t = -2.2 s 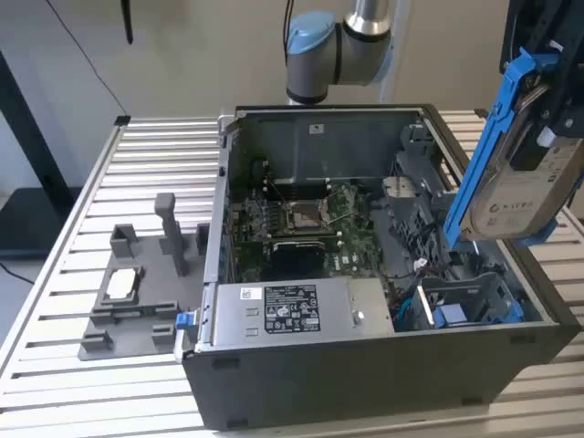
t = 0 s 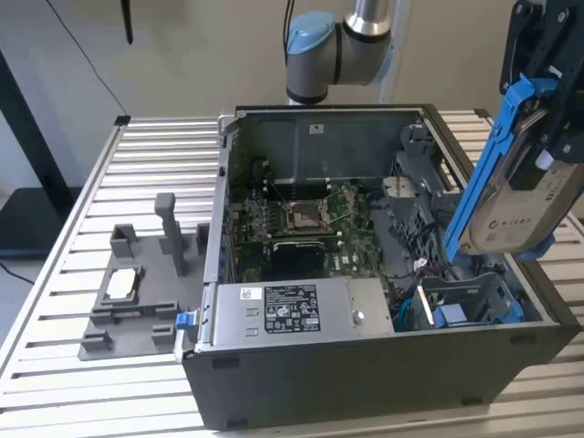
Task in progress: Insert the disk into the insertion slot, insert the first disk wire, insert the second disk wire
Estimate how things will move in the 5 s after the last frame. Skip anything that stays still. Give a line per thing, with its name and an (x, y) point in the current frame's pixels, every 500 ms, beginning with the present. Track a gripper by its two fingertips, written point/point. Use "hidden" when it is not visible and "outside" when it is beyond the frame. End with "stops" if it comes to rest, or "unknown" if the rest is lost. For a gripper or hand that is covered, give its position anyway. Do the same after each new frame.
hard disk in blue caddy: (528, 178) (525, 186) (521, 195) (515, 204) (510, 213) (505, 222) (501, 227) (496, 235) (493, 241) stops
black Robotiq gripper: (522, 187)/(515, 173) (519, 196)/(511, 183) (514, 205)/(507, 192) (509, 214)/(502, 201) (504, 223)/(497, 210) (499, 232)/(493, 218) (496, 238)/(490, 224) (492, 246)/(486, 232) (490, 251)/(483, 237) stops

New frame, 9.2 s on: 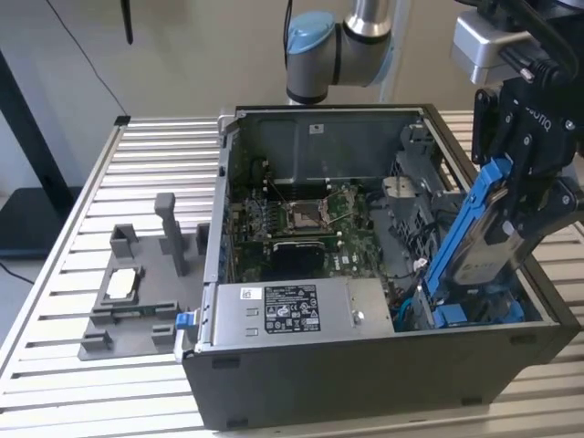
hard disk in blue caddy: (493, 233) (491, 236) (489, 239) (488, 242) (486, 246) (485, 247) (484, 248) (483, 249) (482, 250) (483, 247) (485, 241)
black Robotiq gripper: (494, 242)/(486, 228) (491, 245)/(484, 232) (489, 249)/(482, 235) (486, 252)/(480, 239) (484, 256)/(478, 242) (483, 257)/(476, 243) (482, 258)/(475, 244) (481, 259)/(474, 245) (479, 260)/(473, 246) (481, 257)/(475, 243) (484, 251)/(478, 237)

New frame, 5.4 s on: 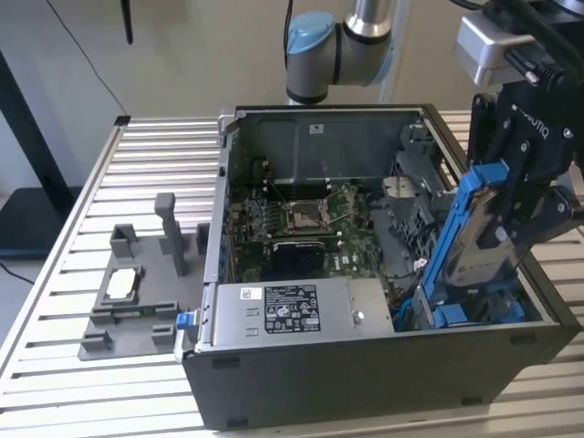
hard disk in blue caddy: (486, 236) (489, 238) (492, 239) (495, 241) (494, 241) (494, 242) (494, 242) (494, 243) (493, 245) (492, 248) (491, 252)
black Robotiq gripper: (486, 246)/(480, 233) (489, 249)/(482, 235) (492, 251)/(485, 237) (495, 253)/(487, 239) (494, 253)/(486, 239) (493, 253)/(486, 239) (492, 253)/(485, 240) (491, 254)/(484, 240) (491, 256)/(484, 242) (491, 259)/(484, 246) (491, 263)/(484, 250)

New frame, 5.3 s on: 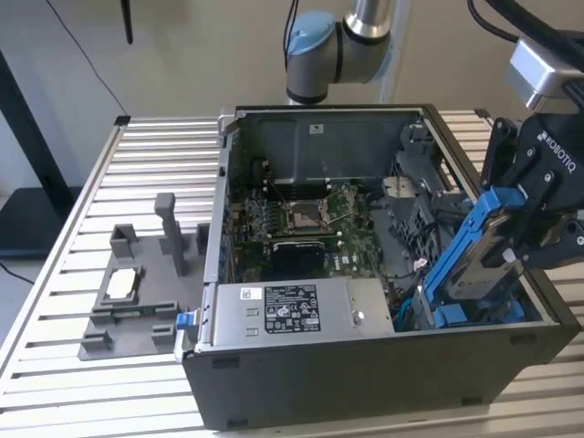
hard disk in blue caddy: (491, 254) (484, 257) (474, 265) (461, 294) (447, 326) stops
black Robotiq gripper: (491, 265)/(484, 252) (484, 267)/(477, 254) (477, 269)/(469, 252) (477, 268)/(466, 239) (478, 262)/(466, 229) (481, 253)/(467, 222) (483, 246)/(469, 217) (485, 242)/(472, 213) (487, 239)/(474, 210) (489, 235)/(477, 207) (489, 234)/(478, 209)

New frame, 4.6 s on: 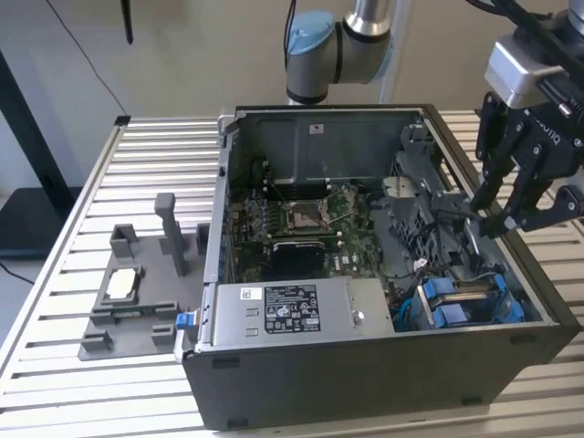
black Robotiq gripper: (489, 235)/(477, 206) (489, 234)/(479, 210) (489, 234)/(480, 214) (488, 234)/(482, 217) (488, 234)/(483, 221) (488, 236)/(483, 223) (488, 240)/(482, 225) (488, 243)/(482, 227) stops

